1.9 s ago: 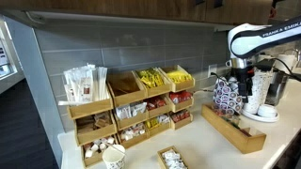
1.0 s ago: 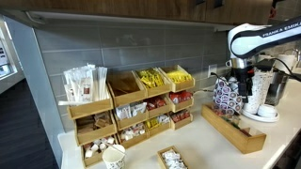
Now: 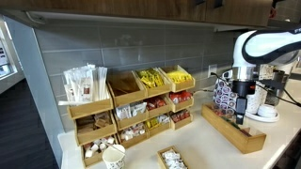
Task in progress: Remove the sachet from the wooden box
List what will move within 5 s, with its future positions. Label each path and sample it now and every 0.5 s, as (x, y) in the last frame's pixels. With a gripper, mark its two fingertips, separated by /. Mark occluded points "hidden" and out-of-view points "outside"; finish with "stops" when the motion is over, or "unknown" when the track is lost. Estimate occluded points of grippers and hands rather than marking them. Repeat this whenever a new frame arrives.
gripper: (240, 118)/(240, 124) (240, 121)/(241, 128) (228, 130)/(231, 140) (202, 150)/(209, 167) (199, 152)/outside outside outside outside (173, 167)/outside (175, 161)/outside (175, 163)/outside

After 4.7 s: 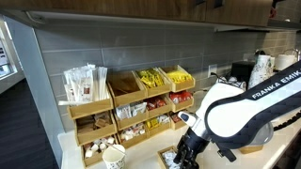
gripper: (175, 163)/outside (175, 161)/outside (176, 164)/(176, 164) (176, 158)/(176, 159) (175, 159)/(176, 160) (177, 160)/(178, 167) (178, 159)/outside (179, 163)/outside (180, 166)/(180, 166) (178, 163)/(178, 164) (176, 162)/(177, 167)

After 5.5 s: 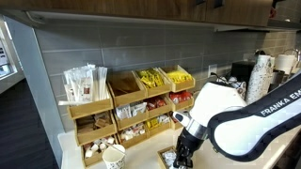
gripper: (175, 165)/(175, 166) (175, 164)/(175, 166) (175, 164)/(175, 164) (174, 159)/(175, 165) (174, 162)/(174, 162) (174, 160)/(174, 160) (174, 151)/(174, 151) (179, 150)/(181, 157) (179, 151)/(185, 167) (179, 159)/outside (179, 166)/(180, 167)

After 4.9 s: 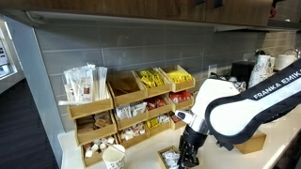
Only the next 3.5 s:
small white sachet: (176, 165) (176, 165) (176, 159) (184, 148) (186, 145) (189, 146) (196, 149) (202, 152)
gripper: (179, 165)/outside (179, 167)/(179, 167) (179, 158)/(179, 158) (186, 147)/(187, 147) (188, 143)/(188, 143) (190, 138)/(190, 138) (198, 136)/(197, 138) (204, 132)/(200, 140)

